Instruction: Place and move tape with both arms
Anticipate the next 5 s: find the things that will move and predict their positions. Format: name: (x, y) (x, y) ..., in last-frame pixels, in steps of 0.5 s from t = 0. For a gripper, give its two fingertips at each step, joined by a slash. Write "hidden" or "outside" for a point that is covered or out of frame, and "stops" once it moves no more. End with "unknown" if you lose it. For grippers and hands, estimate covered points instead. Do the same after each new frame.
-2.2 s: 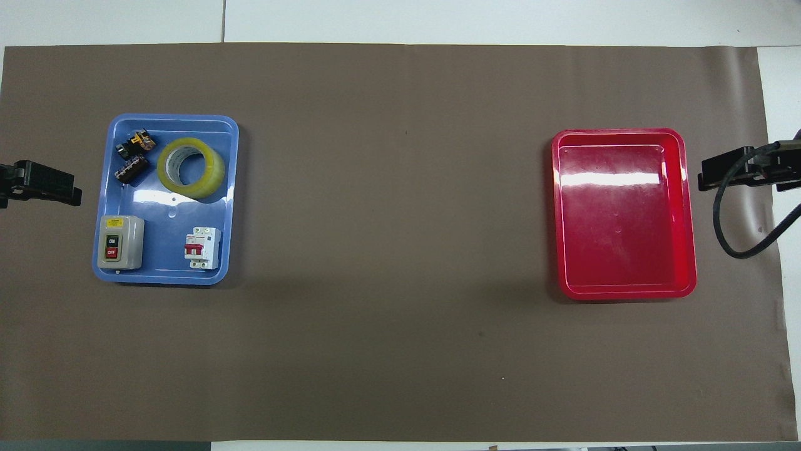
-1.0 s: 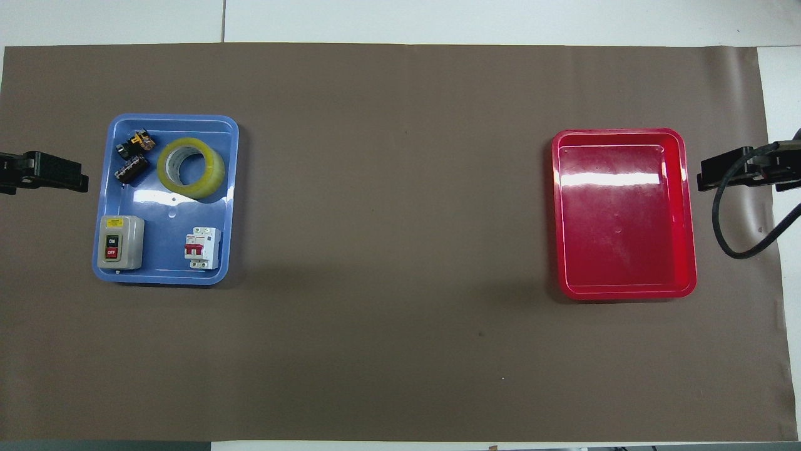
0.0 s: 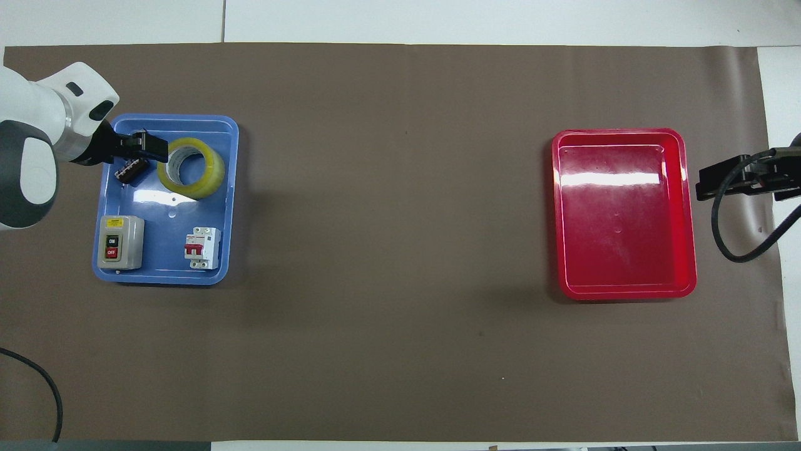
yellow tape roll: (192, 168) (192, 168) (192, 168) (192, 166) (243, 179) (350, 198) (376, 204) stops
robot's left gripper: (165, 154)/(115, 156) (192, 162)/(149, 163) (189, 166)/(159, 167) (172, 165)/(162, 166) (216, 178)/(205, 179) (331, 199)/(321, 200) (362, 203)/(352, 204) (360, 201)/(346, 204) (345, 180)/(299, 192) (276, 170)/(225, 185) (169, 178)/(112, 187)
robot's right gripper: (778, 191)/(703, 191) (777, 191)/(702, 191) (777, 191)/(702, 191) (777, 191)/(702, 191) (777, 191)/(702, 191) (776, 191)/(702, 191) (776, 191)/(701, 191) (776, 191)/(701, 191) (773, 190)/(698, 191) (673, 173)/(605, 181) (504, 172)/(449, 178)

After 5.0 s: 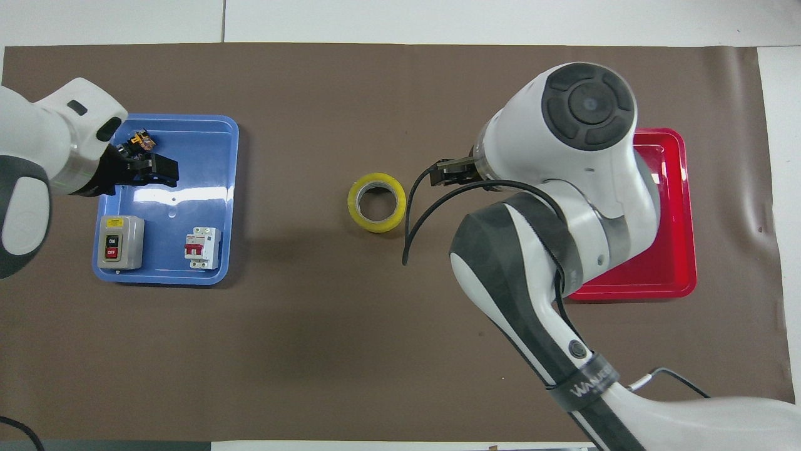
yellow tape roll: (377, 203) (377, 203) (377, 203) (377, 203) (391, 194) (412, 182) (542, 158) (615, 192) (622, 211) stops
robot's left gripper: (169, 178)/(112, 187) (109, 180)/(48, 189) (88, 183)/(23, 193) (85, 192)/(19, 202) stops
robot's right gripper: (504, 172)/(449, 178) (436, 180)/(389, 185) (423, 190)/(379, 197) (422, 194)/(382, 202) (409, 199)/(399, 201) (446, 178)/(436, 179) (578, 155)/(566, 157) (647, 190)/(637, 194) (645, 202)/(636, 205) (646, 202)/(634, 207) (672, 184)/(630, 199)

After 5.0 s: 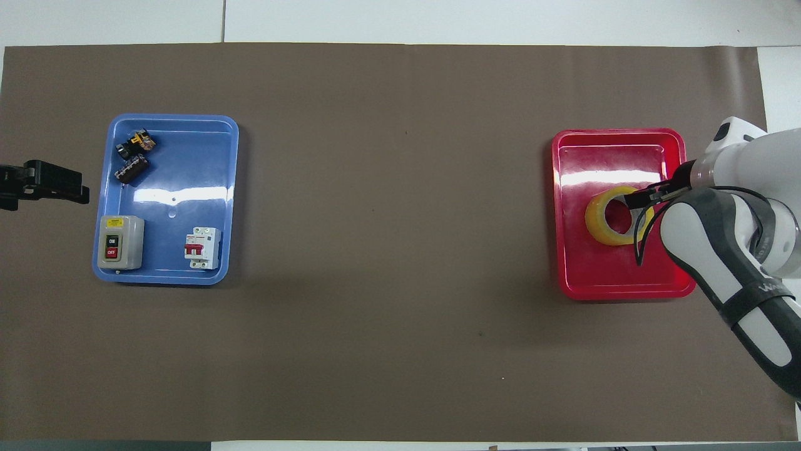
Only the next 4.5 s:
robot's right gripper: (672, 184)/(630, 199) (679, 166)/(627, 167) (759, 159)/(690, 153) (797, 183)/(721, 172) (771, 189)/(696, 182) stops

